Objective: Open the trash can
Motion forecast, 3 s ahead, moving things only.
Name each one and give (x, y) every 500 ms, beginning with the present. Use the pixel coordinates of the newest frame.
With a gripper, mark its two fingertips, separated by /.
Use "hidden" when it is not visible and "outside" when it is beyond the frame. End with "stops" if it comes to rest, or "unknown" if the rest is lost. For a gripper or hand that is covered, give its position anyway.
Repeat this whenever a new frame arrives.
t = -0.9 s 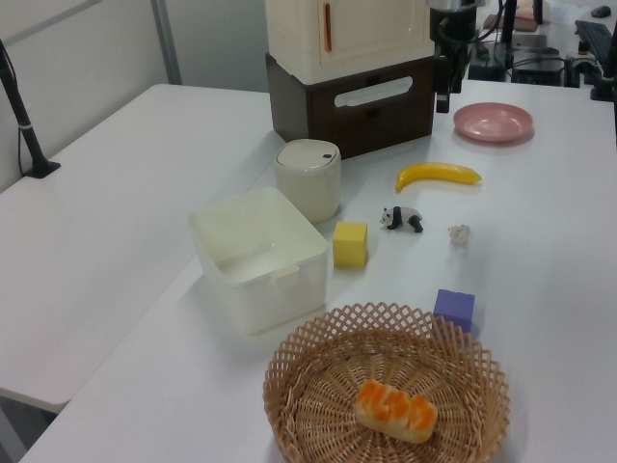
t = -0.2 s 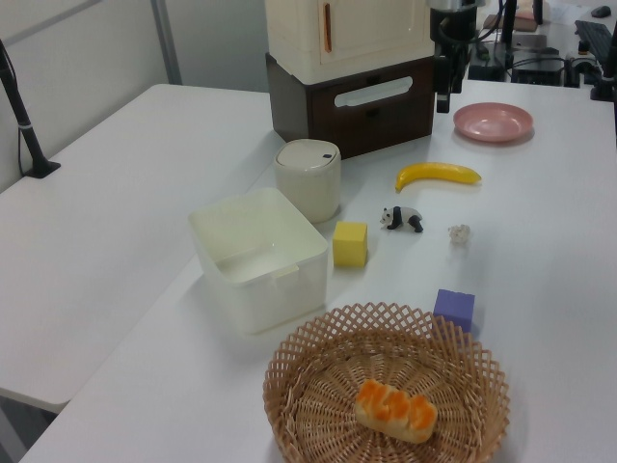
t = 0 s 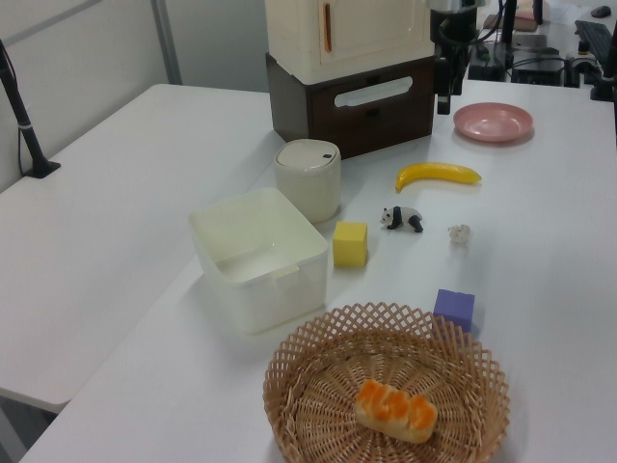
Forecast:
gripper: (455, 95)/(443, 113) (451, 107)/(446, 115) (409, 104)/(408, 106) (360, 119)/(359, 121) (327, 150)/(326, 152) (319, 152)/(317, 154) (347, 107)/(344, 110)

